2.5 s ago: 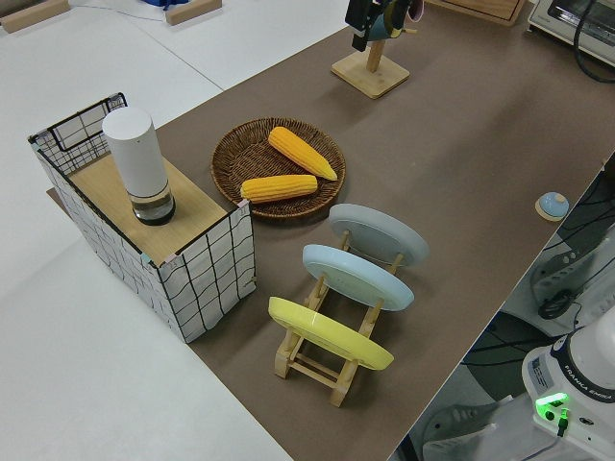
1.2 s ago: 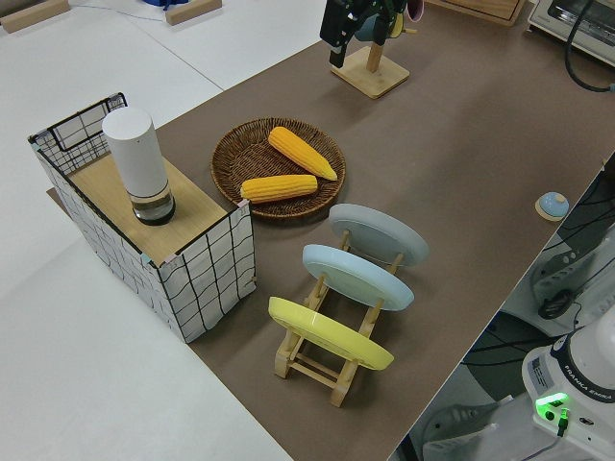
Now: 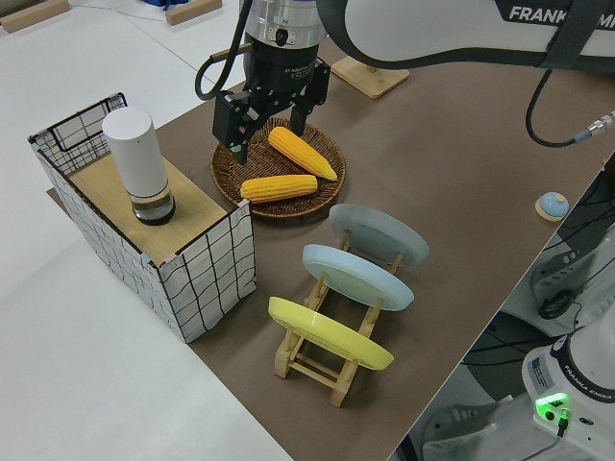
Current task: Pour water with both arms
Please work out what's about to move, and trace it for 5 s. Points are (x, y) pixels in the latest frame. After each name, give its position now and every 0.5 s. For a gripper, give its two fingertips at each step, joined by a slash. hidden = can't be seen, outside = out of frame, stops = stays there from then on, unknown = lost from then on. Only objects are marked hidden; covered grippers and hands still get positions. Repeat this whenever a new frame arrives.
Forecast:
robot's left gripper: (293, 134)/(241, 161) (257, 146)/(202, 177) (219, 142)/(161, 174) (193, 152)/(138, 185) (175, 153)/(121, 185) (169, 153)/(116, 186) (169, 161)/(117, 193) stops
robot's right gripper: outside outside outside outside/(426, 4) outside/(423, 3) outside/(416, 3) outside outside outside stops

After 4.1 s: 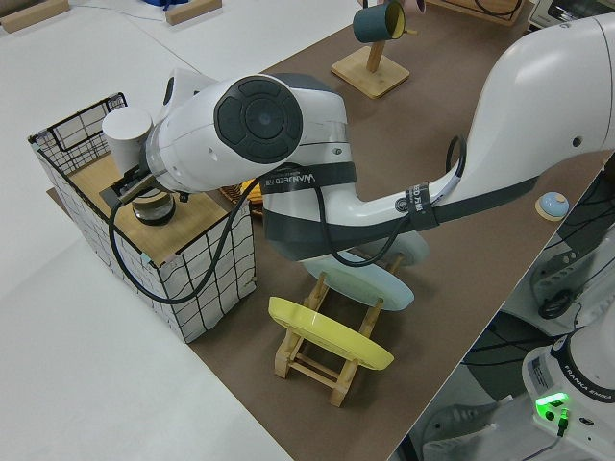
clear water bottle with white sleeve: (140, 167) (140, 167) (140, 167) (140, 167) (140, 167) (138, 153) (132, 124) (139, 106) (147, 89) (157, 73) (188, 66)
robot's left gripper: (167, 159)/(116, 191) (167, 159)/(116, 191) (164, 161)/(118, 190) (157, 165)/(123, 187) (157, 165)/(123, 187) (156, 164)/(122, 186) (150, 125)/(114, 148) (154, 111)/(118, 134) (158, 96)/(123, 120) (174, 77)/(140, 99) (199, 67)/(169, 91)

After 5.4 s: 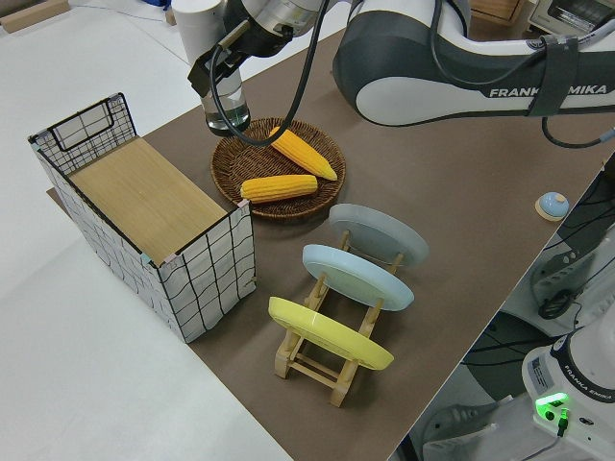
clear water bottle with white sleeve: (212, 61) (253, 66) (281, 66) (306, 66) (331, 75) (356, 85) (377, 97) (392, 114) (403, 123) (407, 122) (410, 120)
pink mug: hidden hidden hidden hidden hidden hidden (417, 103) (401, 116) (391, 126) (389, 130) (387, 134)
robot's left gripper: (229, 66)/(201, 89) (264, 69)/(240, 90) (299, 69)/(276, 90) (310, 67)/(288, 88) (331, 71)/(309, 91) (365, 84)/(345, 103) (385, 104)/(367, 123) (400, 122)/(382, 139) (410, 126)/(392, 144) (413, 124)/(396, 142) (415, 122)/(398, 140)
robot's right gripper: outside outside outside outside (479, 38)/(477, 37) (456, 73)/(454, 72) (435, 99)/(432, 98) (418, 113)/(416, 112) (410, 127)/(408, 126) (410, 129)/(404, 127) (424, 129)/(393, 117)

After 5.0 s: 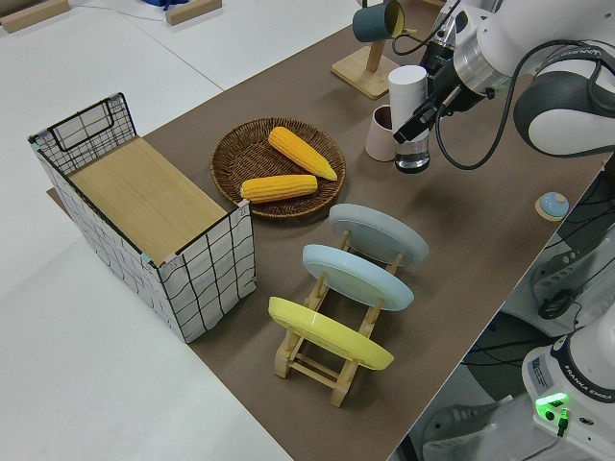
clear water bottle with white sleeve: (410, 120) (418, 116) (425, 112) (430, 110) (430, 118) (429, 127) (427, 133) (423, 135) stops
robot's left gripper: (415, 122)/(398, 140) (417, 122)/(400, 140) (426, 116)/(409, 133) (437, 112)/(419, 127) (439, 120)/(421, 133) (436, 130)/(419, 143) (434, 137)/(416, 150) (432, 139)/(414, 151) (427, 139)/(408, 150) (425, 137)/(405, 147) (429, 140)/(409, 150)
robot's right gripper: (424, 129)/(393, 117) (423, 120)/(389, 106) (438, 78)/(404, 68) (466, 27)/(442, 31) outside outside outside outside outside stops

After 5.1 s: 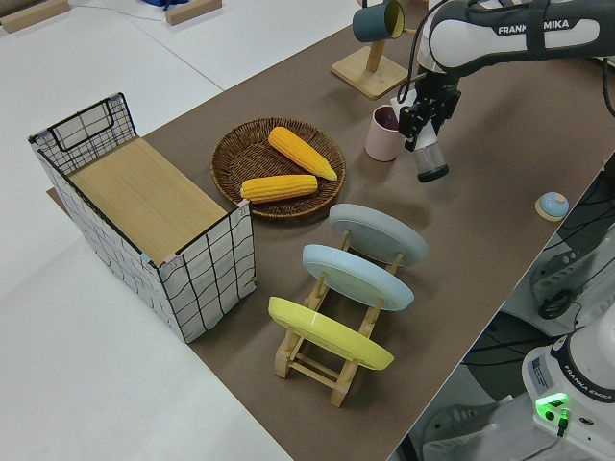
clear water bottle with white sleeve: (420, 136) (423, 138) (424, 138) (423, 138) (423, 139) (422, 139) (421, 139) (421, 138) (421, 135) (422, 128) (420, 119)
robot's left gripper: (429, 140)/(410, 150) (433, 142)/(414, 152) (433, 143)/(414, 152) (434, 144)/(415, 153) (436, 142)/(416, 152) (431, 144)/(412, 153) (431, 143)/(412, 152) (431, 143)/(412, 152) (431, 141)/(411, 150) (432, 136)/(413, 145) (435, 121)/(416, 131)

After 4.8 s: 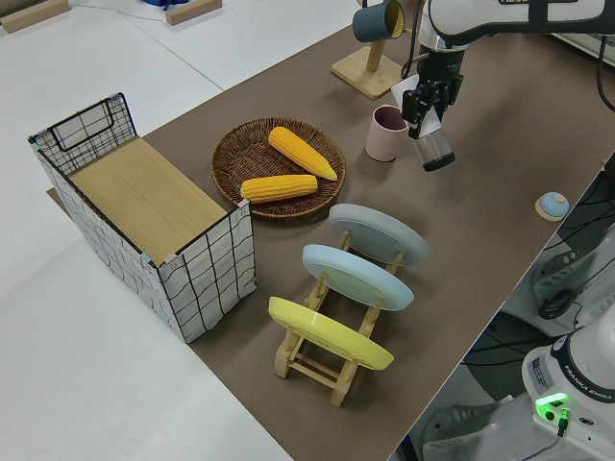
clear water bottle with white sleeve: (423, 123) (416, 112) (410, 102) (400, 91) (343, 67) (287, 43) (235, 34) (196, 66) (157, 98) (140, 123) (138, 145)
robot's left gripper: (433, 127)/(414, 137) (432, 124)/(413, 135) (429, 126)/(412, 138) (406, 93)/(390, 107) (361, 61)/(346, 79) (307, 29)/(289, 46) (230, 27)/(204, 43) (181, 63)/(149, 81) (156, 101)/(120, 121) (152, 129)/(116, 150) (151, 151)/(117, 173)

